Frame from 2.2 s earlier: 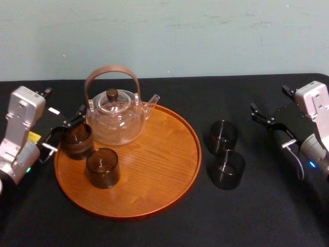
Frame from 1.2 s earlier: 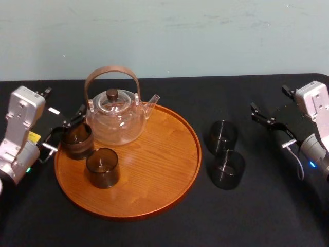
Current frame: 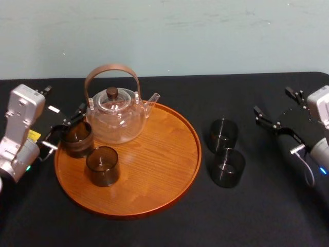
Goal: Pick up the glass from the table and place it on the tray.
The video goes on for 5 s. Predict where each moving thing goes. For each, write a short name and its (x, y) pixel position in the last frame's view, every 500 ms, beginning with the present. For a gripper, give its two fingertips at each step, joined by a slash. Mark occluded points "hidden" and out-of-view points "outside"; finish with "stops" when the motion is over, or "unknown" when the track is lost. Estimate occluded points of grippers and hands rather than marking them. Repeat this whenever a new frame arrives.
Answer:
smoky glass cup: (227, 169) (227, 169) (227, 169) (227, 169) (227, 169) (227, 169) (227, 168) (228, 167) (227, 166) (226, 166) (204, 163)
robot's right gripper: (257, 104)/(286, 87) (250, 133)/(279, 112) (231, 159)/(257, 136) (224, 169)/(248, 146) (229, 169)/(254, 148) (229, 176)/(253, 156) (226, 176)/(249, 157) (215, 171)/(237, 153) (209, 172)/(230, 154) (210, 170)/(229, 154) (190, 169)/(209, 149)

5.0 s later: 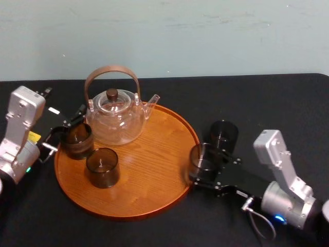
smoky glass cup: (204, 163) (183, 163) (162, 164) (160, 167) (159, 168) stops
robot's right gripper: (190, 169)/(209, 149) (162, 173)/(179, 152) (148, 174)/(165, 152) (146, 176)/(163, 155) (146, 176)/(165, 152) (154, 161)/(174, 135) (187, 159)/(209, 137) (227, 159)/(251, 142) (234, 143)/(259, 130) (217, 141)/(240, 127) (213, 142)/(236, 127)

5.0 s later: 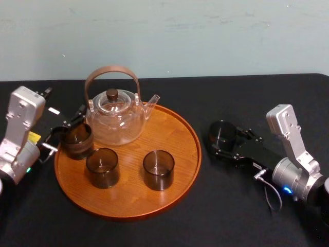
smoky glass cup: (222, 137) (222, 137) (222, 136) (222, 135) (218, 132) (206, 127) (193, 128) (181, 129) (175, 134) stops
robot's right gripper: (213, 142)/(236, 127) (212, 140)/(234, 125) (207, 137)/(229, 123) (207, 137)/(229, 123) (206, 136)/(226, 123) (193, 131)/(212, 116) (173, 131)/(192, 115) (163, 135)/(182, 118) (162, 135)/(181, 118) (162, 135)/(182, 116) (170, 123)/(192, 103)

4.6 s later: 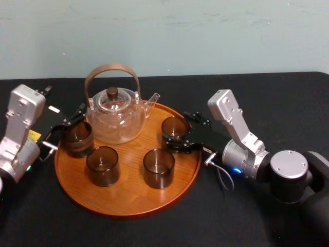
robot's right gripper: (162, 132)/(183, 113) (174, 122)/(197, 102) (217, 116)/(242, 100) (239, 114)/(266, 102) (239, 115)/(266, 102) (239, 115)/(265, 102) (240, 113)/(267, 101) (239, 111)/(266, 100) (239, 111)/(265, 99) (241, 110)/(268, 99) (241, 110)/(268, 98)

